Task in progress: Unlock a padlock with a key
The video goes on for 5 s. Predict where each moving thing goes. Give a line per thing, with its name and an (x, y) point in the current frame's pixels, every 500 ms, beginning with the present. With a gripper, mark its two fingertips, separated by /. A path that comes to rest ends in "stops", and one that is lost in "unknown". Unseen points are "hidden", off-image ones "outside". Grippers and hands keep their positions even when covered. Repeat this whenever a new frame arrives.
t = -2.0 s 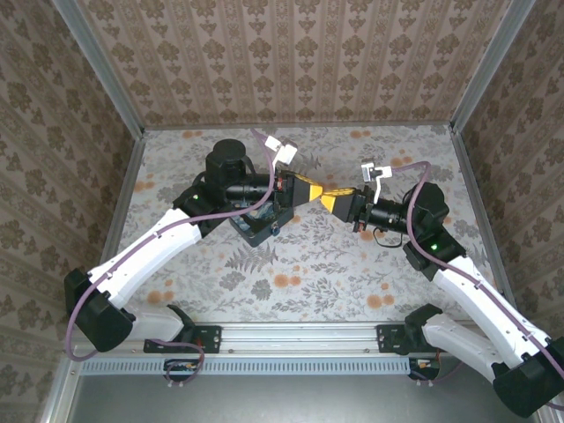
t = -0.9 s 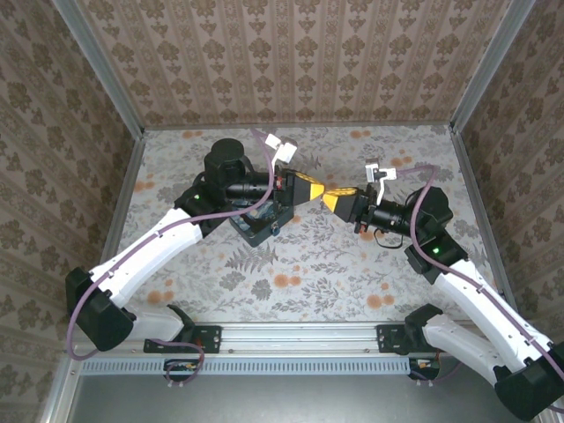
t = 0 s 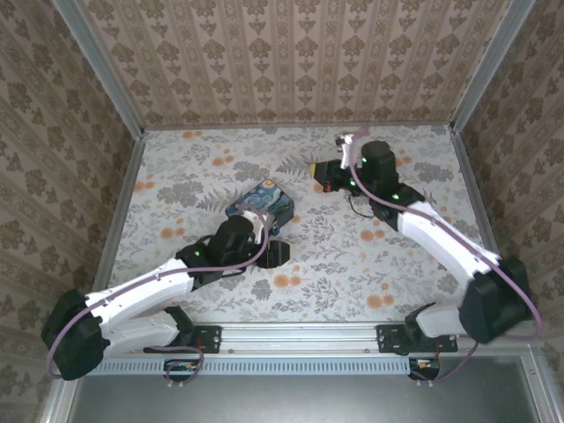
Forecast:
blue Starry Night tin box: (260, 211) (260, 211) (260, 211) (261, 210) (267, 209) (270, 210) (270, 210) (271, 209) (276, 208) (282, 209) (288, 209)
robot's left gripper: (277, 246)/(291, 247) (252, 255)/(267, 252) (241, 249)/(256, 245) (238, 243)/(252, 238) (232, 235)/(247, 230) (241, 238)/(261, 234) (251, 239)/(277, 239) (264, 234)/(289, 240) (277, 232)/(293, 239) (285, 236)/(291, 238) (288, 234)/(297, 238)
robot's right gripper: (311, 165)/(312, 165) (261, 147)/(262, 147) (249, 160)/(250, 160) (260, 172)/(260, 171) (279, 179)/(280, 179) (297, 165)/(297, 165) (282, 162)/(282, 162) (276, 169)/(276, 169) (276, 176)/(277, 176) stops

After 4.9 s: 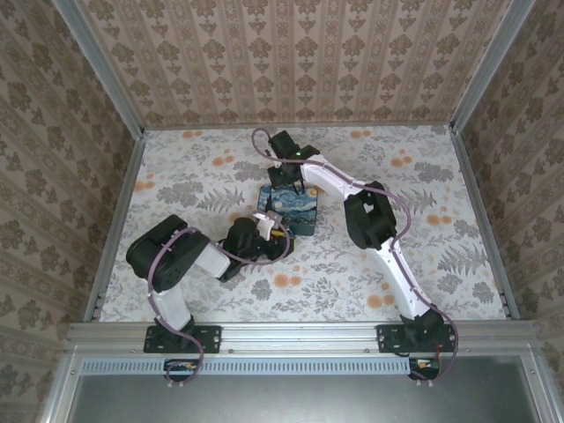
small blue padlock: hidden (294, 231) (296, 231) (295, 232) (291, 233) (292, 231) (293, 230) (289, 223) (285, 217) (285, 214) (283, 211)
robot's left gripper: (287, 234)/(296, 238) (292, 233)/(302, 238) (294, 234)/(301, 237) (295, 234)/(306, 238) (292, 235)/(299, 236) (294, 233)/(295, 233) (290, 232)/(291, 232) (284, 224)/(285, 224) (285, 221)/(285, 221) (283, 217)/(283, 217) (282, 213)/(282, 212)
robot's right gripper: (275, 178)/(276, 177) (276, 175)/(276, 175) (275, 176)/(275, 175) (275, 176)/(276, 176) (275, 179)/(276, 179) (275, 178)/(275, 178) (279, 172)/(279, 172) (295, 169)/(295, 169) (308, 192)/(308, 192) (299, 221)/(299, 221) (295, 221)/(295, 221)

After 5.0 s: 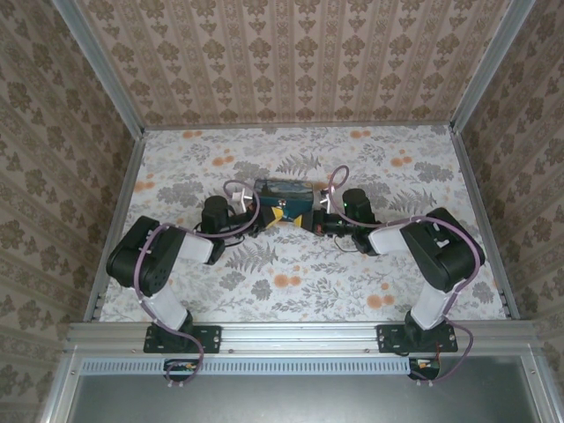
robot's left gripper: (282, 213)/(282, 213) (280, 209)/(280, 209) (280, 210)/(280, 209) (281, 210)/(281, 210) (280, 210)/(280, 210) (280, 210)/(280, 210) (281, 209)/(281, 209) (280, 206)/(280, 206) (280, 201)/(280, 201) (283, 203)/(283, 203) (284, 209)/(284, 209)
robot's right gripper: (295, 221)/(295, 221) (293, 219)/(293, 219) (293, 217)/(293, 217) (293, 217)/(293, 217) (292, 216)/(292, 216) (292, 216)/(292, 216) (291, 215)/(291, 215) (290, 211)/(290, 211) (288, 205)/(288, 205) (286, 204)/(288, 206) (290, 211)/(294, 215)

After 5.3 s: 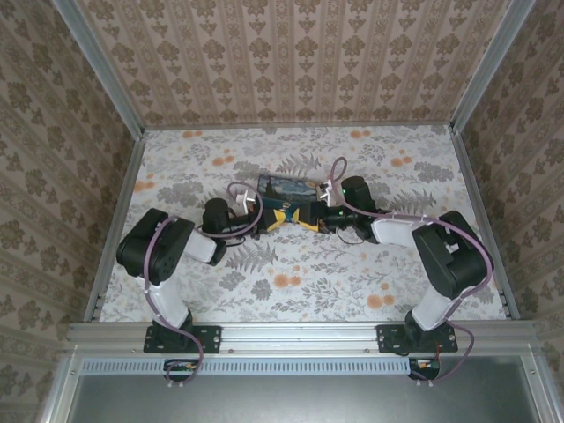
small blue padlock: (288, 212) (286, 225) (285, 227) hidden hidden hidden hidden hidden hidden hidden hidden
robot's left gripper: (285, 216)/(285, 215) (283, 228)/(283, 228) stops
robot's right gripper: (293, 216)/(300, 220) (302, 229)/(310, 230) (291, 238)/(300, 233) (284, 236)/(295, 226) (287, 239)/(294, 230) (287, 232)/(295, 224) (287, 229)/(291, 224) (287, 228)/(288, 227) stops

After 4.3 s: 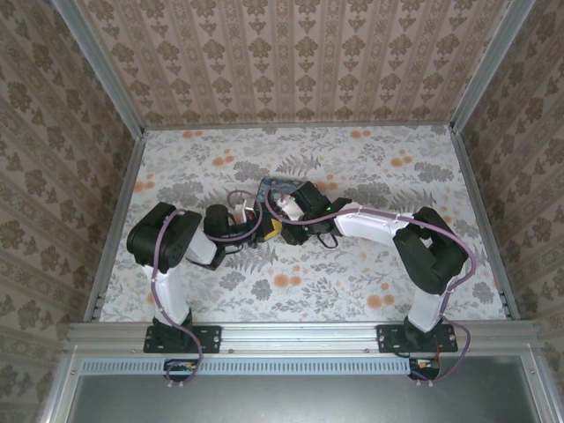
robot's left gripper: (282, 226)/(282, 225) (282, 226)/(282, 226) (281, 226)/(281, 226) (281, 226)/(281, 225) (280, 226)/(280, 225) (279, 226)/(280, 225) (273, 239)/(276, 232) (263, 227)/(266, 220) (252, 228)/(256, 221) (240, 219)/(247, 211) (238, 222)/(245, 215)

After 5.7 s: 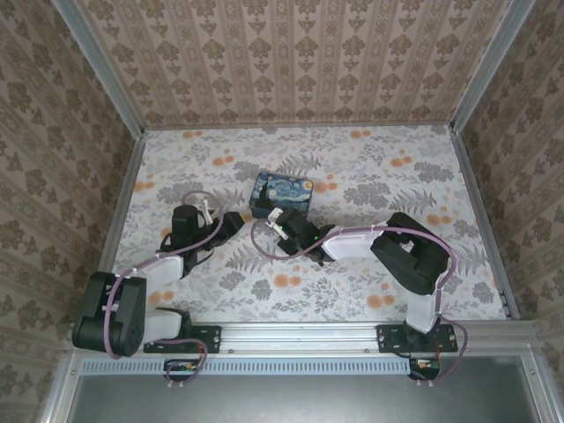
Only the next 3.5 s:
robot's left gripper: (237, 225)/(245, 217) (236, 223)/(244, 215) (231, 223)/(240, 215) (236, 231)/(247, 224) (238, 232)/(250, 225) (236, 226)/(250, 219) (209, 201)/(234, 191) (159, 200)/(189, 192)
robot's right gripper: (284, 231)/(284, 231) (269, 223)/(269, 223) (276, 229)/(276, 229) (321, 216)/(321, 215) (350, 216)/(350, 216) (347, 219)/(361, 220) (364, 189)/(396, 194) (392, 190)/(425, 195)

